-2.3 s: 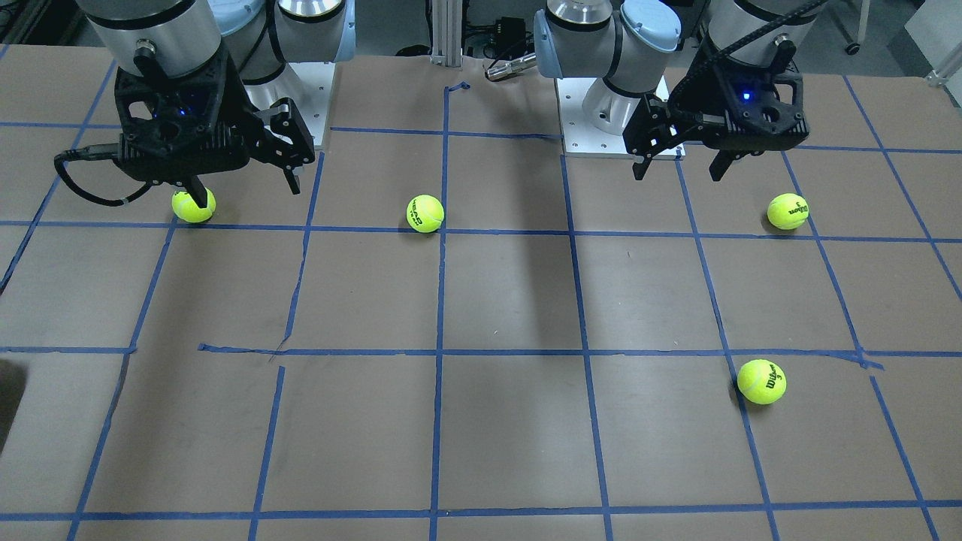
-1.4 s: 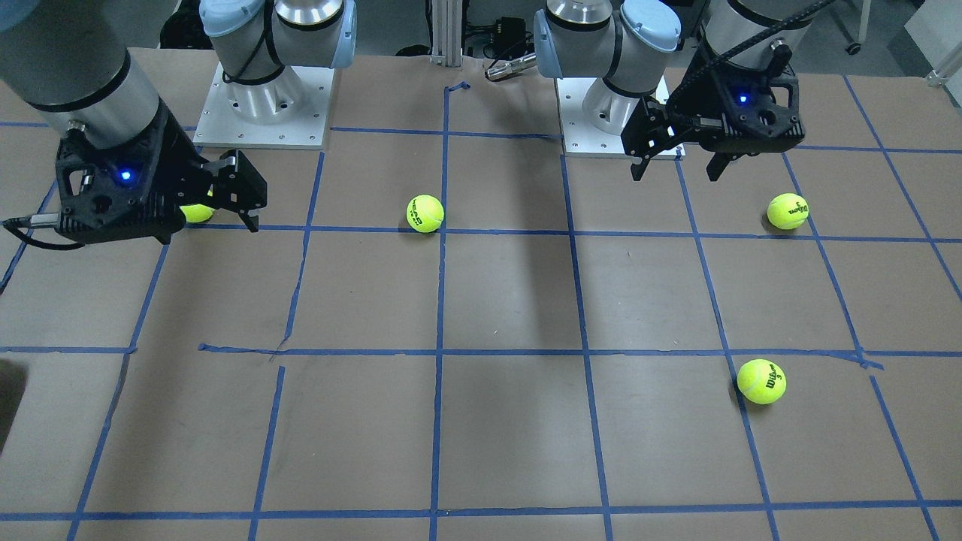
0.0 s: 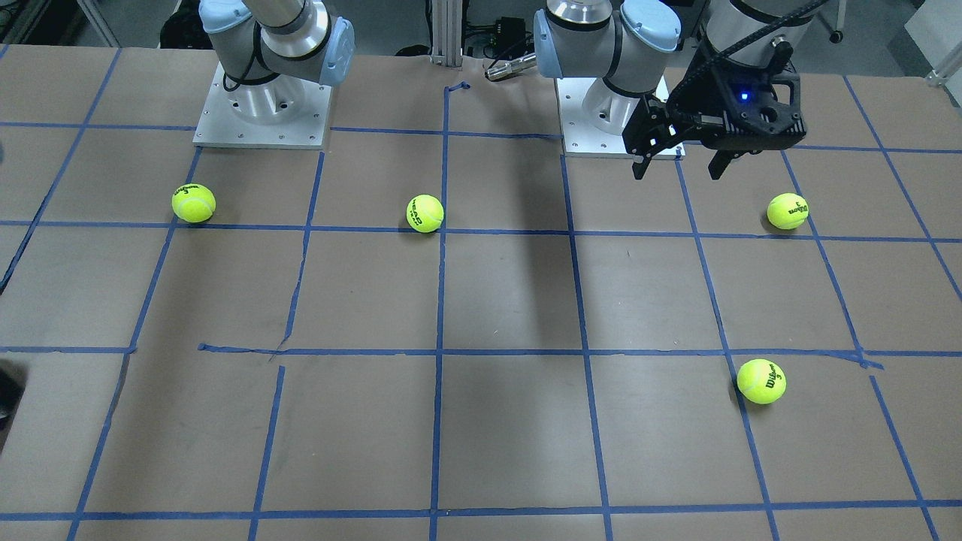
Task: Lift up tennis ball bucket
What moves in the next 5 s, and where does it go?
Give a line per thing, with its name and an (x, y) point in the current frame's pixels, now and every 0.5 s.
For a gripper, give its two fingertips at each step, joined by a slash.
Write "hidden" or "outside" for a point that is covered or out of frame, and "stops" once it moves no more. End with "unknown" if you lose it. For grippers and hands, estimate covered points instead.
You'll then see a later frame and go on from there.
clear tennis ball can with white and blue label: hidden hidden hidden hidden hidden hidden hidden (141, 326) (256, 339) (371, 352) (474, 363)
robot's left gripper: (709, 176)/(642, 175) (709, 175)/(642, 174) (709, 174)/(642, 173) (711, 173)/(644, 173) (712, 174)/(644, 173) (712, 174)/(644, 173) (724, 175)/(656, 176) (742, 177)/(676, 180) (769, 178)/(703, 184) (782, 177)/(718, 186) (782, 176)/(717, 185)
robot's right gripper: outside outside outside outside outside outside (61, 414)/outside (250, 382)/(199, 429) (411, 354)/(391, 406) (507, 313)/(506, 360) (529, 318)/(536, 361)

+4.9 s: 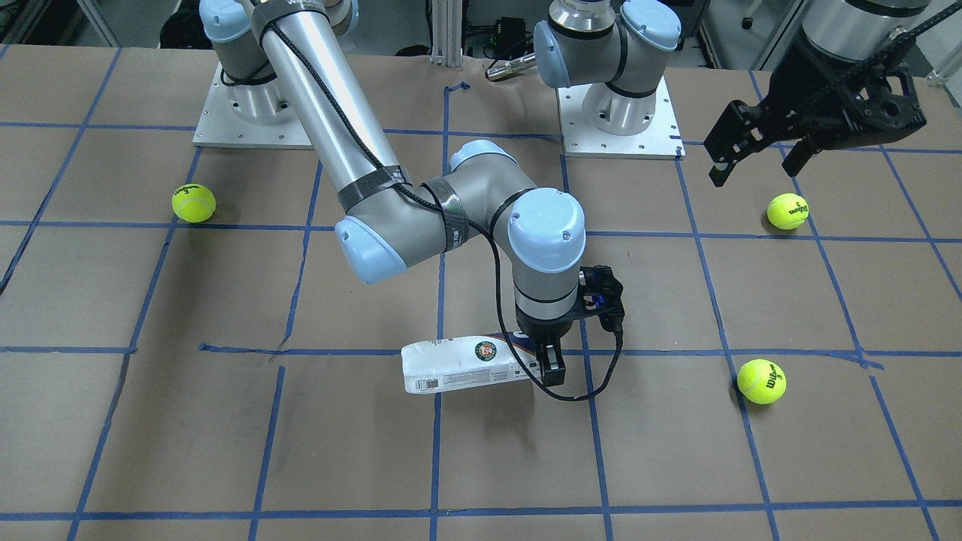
clear tennis ball can with white and blue label: (473, 364) (476, 358) (478, 353) (477, 334) (476, 328) (477, 330) stops
robot's left gripper: (782, 176)/(718, 185) (781, 177)/(717, 185) (779, 178)/(714, 186) (778, 195)/(713, 200) (752, 216)/(691, 218) (697, 267)/(645, 265) (639, 305)/(597, 303) (588, 317)/(552, 315) (549, 309)/(515, 306) (538, 304)/(503, 301) (530, 302)/(495, 299)
robot's right gripper: (529, 318)/(536, 360) (528, 321)/(535, 363) (537, 309)/(541, 359) (519, 311)/(512, 368) (445, 263)/(406, 322) (344, 165)/(269, 213) (293, 136)/(199, 158) (260, 144)/(159, 158) (250, 161)/(150, 172) (235, 171)/(138, 179) (237, 174)/(143, 175)

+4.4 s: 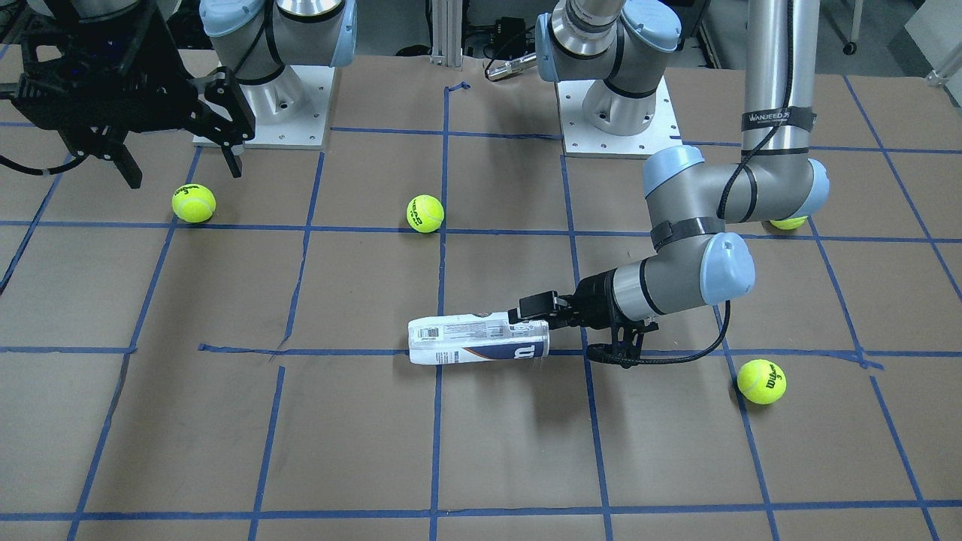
clear tennis ball can with white and blue label: (478, 337) (478, 337) (481, 339) (516, 364) (551, 390) (571, 409) (560, 416) (553, 418) (552, 414) stops
robot's left gripper: (539, 304)/(505, 301) (532, 303)/(498, 300) (521, 304)/(494, 303) (512, 326)/(508, 327) (555, 374)/(553, 376) (581, 392)/(578, 392) (555, 398)/(552, 397) (532, 386)/(529, 385) (525, 381)/(520, 380) (540, 380)/(501, 370) (567, 351)/(494, 334)
robot's right gripper: (235, 170)/(138, 178) (237, 174)/(142, 176) (243, 178)/(153, 175) (251, 181)/(164, 178) stops

